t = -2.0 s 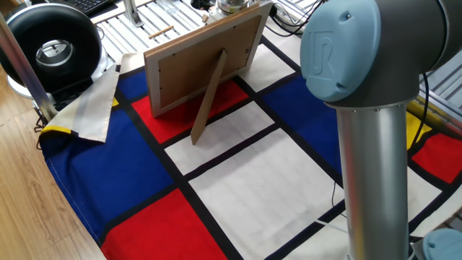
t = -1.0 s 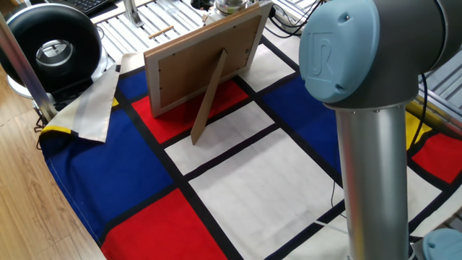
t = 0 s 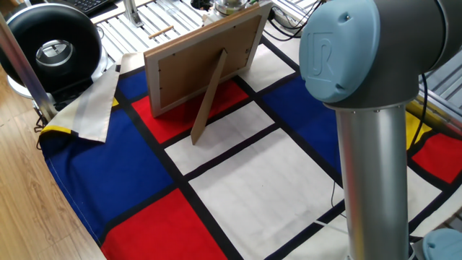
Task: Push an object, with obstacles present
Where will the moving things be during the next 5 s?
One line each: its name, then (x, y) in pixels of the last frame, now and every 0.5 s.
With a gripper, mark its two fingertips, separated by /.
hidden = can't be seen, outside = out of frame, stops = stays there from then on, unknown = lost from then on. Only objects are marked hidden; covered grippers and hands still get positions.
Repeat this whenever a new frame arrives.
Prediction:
gripper: (225, 52)/(227, 51) (223, 53)/(224, 52) (221, 54)/(222, 53) (219, 54)/(221, 53) (217, 56)/(219, 55) (216, 57)/(218, 56) (214, 58)/(216, 58) (213, 59)/(214, 58) stops

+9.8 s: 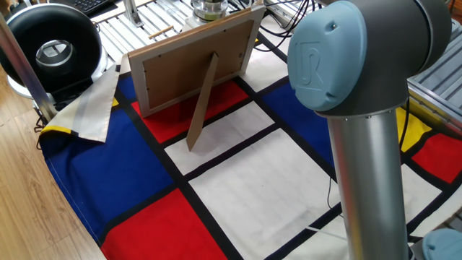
gripper: (204, 64)/(206, 64) (203, 65)/(205, 64) (203, 65)/(205, 64) (208, 60)/(210, 60) (215, 52)/(217, 51) (217, 51)/(218, 50) (210, 59)/(212, 58) (208, 61)/(210, 60) (210, 60)/(212, 59) stops

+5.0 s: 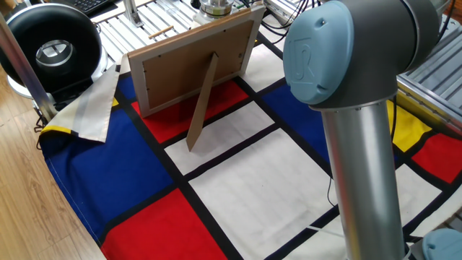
gripper: (212, 60)/(214, 59) (212, 61)/(214, 60) (208, 64)/(210, 63) (205, 66)/(207, 66) (202, 67)/(204, 66) (201, 66)/(203, 66) (199, 67)/(201, 66) (196, 68)/(198, 68) (193, 69)/(195, 68) stops

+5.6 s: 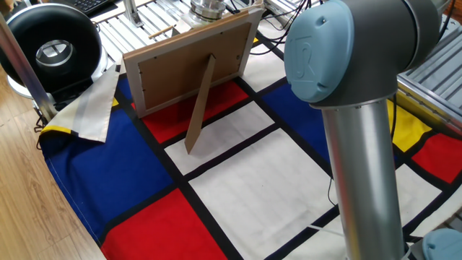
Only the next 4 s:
gripper: (192, 69)/(194, 68) (209, 54)/(211, 53) (211, 27)/(212, 26) (200, 14)/(202, 13) (195, 13)/(196, 12) stops

